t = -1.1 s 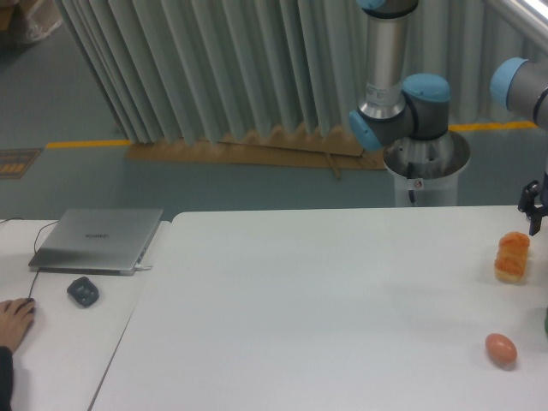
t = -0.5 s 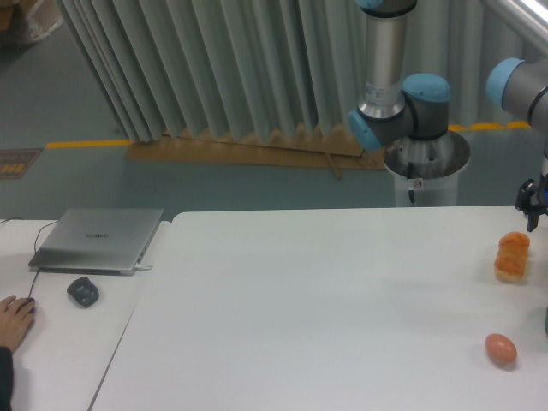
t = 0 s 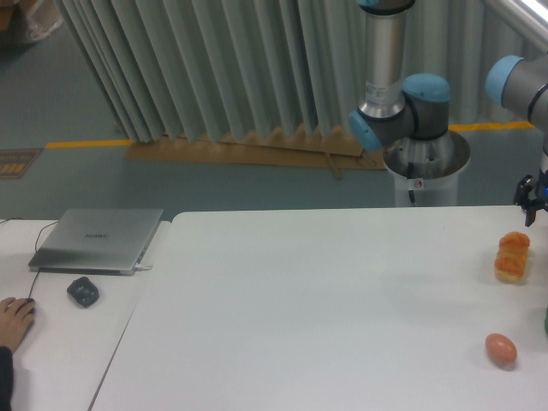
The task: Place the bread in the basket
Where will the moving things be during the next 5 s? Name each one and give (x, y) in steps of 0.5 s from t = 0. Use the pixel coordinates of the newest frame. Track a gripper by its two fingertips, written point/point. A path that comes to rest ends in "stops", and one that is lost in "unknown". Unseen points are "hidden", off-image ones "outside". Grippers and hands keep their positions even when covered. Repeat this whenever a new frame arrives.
gripper: outside/(532, 224) outside/(528, 223) outside/(526, 222) outside/(515, 215) (533, 224)/(490, 203) (537, 246)/(496, 221) outside/(512, 236) outside/(511, 239) (537, 261)/(498, 235) (526, 272)/(483, 251) (541, 272)/(497, 250)

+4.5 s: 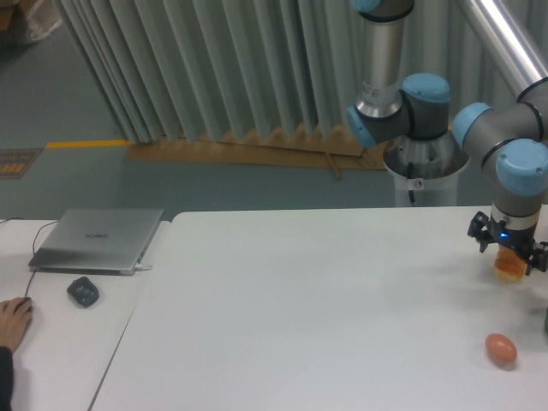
golden bread loaf: (512, 257) (513, 257) (513, 258) (513, 256) (525, 242) hidden hidden hidden hidden hidden hidden
gripper: (526, 272)/(483, 251) (541, 272)/(497, 250) (537, 274)/(495, 252) (521, 264)/(511, 259) (517, 247)/(509, 243) outside outside outside outside outside outside/(530, 229)

